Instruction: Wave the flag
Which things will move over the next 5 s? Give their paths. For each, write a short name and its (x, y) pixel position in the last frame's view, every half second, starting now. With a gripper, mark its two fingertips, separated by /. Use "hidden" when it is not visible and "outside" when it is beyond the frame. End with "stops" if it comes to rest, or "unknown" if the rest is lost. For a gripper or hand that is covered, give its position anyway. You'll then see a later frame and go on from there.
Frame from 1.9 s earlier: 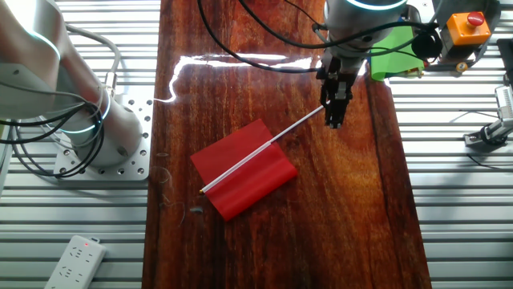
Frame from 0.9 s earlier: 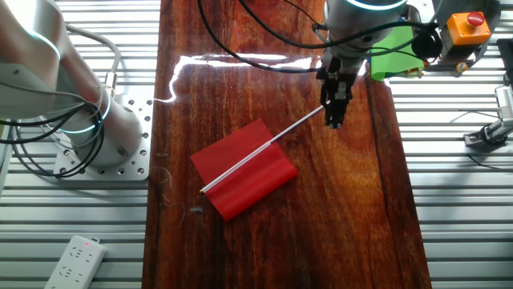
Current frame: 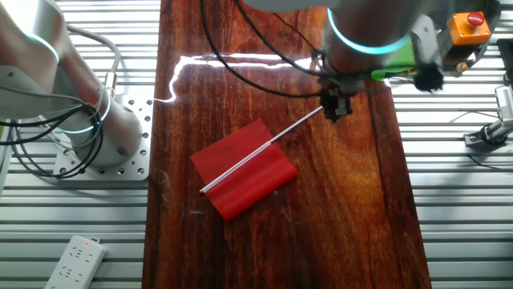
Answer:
gripper: (326, 89)/(329, 116) (332, 99)/(332, 104) (336, 108)/(336, 108) (346, 118)/(346, 118) (357, 126)/(357, 126) (362, 128)/(362, 128) (358, 116)/(358, 116) (350, 104)/(350, 104) (340, 99)/(340, 99) (335, 97)/(335, 97) (334, 98)/(334, 98)

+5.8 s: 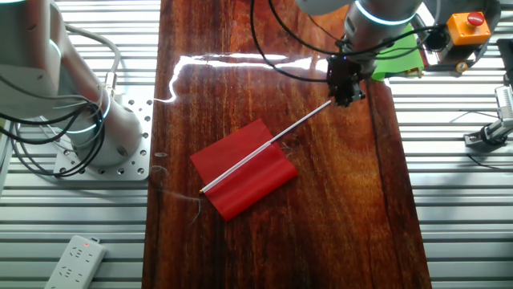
gripper: (332, 97)/(335, 104) (331, 102)/(334, 108) (328, 99)/(334, 112) (326, 99)/(332, 113) (325, 100)/(331, 113) (323, 100)/(329, 114) (324, 105)/(326, 111) stops

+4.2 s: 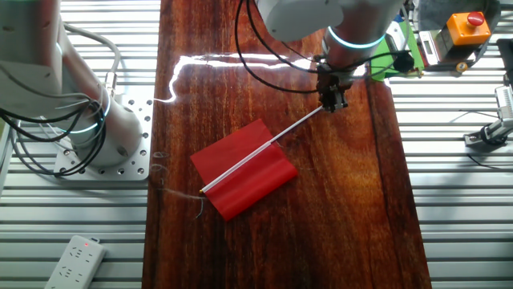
red flag on white stick: (248, 166) (248, 166) (248, 166) (248, 166) (248, 166) (248, 166) (248, 166) (248, 166) (248, 166) (248, 166) (239, 162)

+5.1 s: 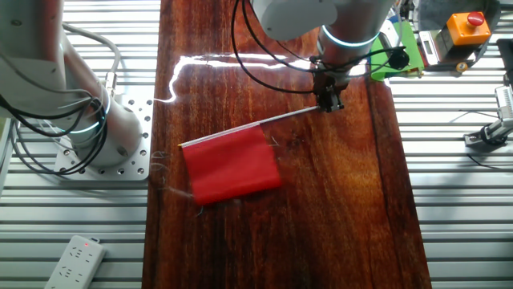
red flag on white stick: (236, 161) (243, 164) (250, 166) (257, 167) (256, 156) (249, 137) (244, 126) (251, 142) (260, 167) (264, 177) (263, 178)
gripper: (321, 106)/(321, 107) (329, 98)/(329, 99) (342, 101)/(342, 102) (363, 111)/(363, 112) (362, 99)/(362, 100) (356, 83)/(356, 84) (353, 77)/(353, 78) (358, 90)/(358, 91) (368, 115)/(368, 116) (365, 124)/(366, 125) (361, 125)/(362, 126)

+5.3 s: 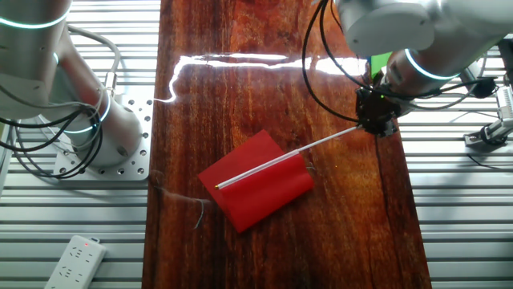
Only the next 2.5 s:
gripper: (359, 126)/(360, 127) (358, 128)/(358, 128) (355, 129)/(356, 130) (354, 129)/(355, 130) (354, 128)/(355, 131) (358, 116)/(365, 131)

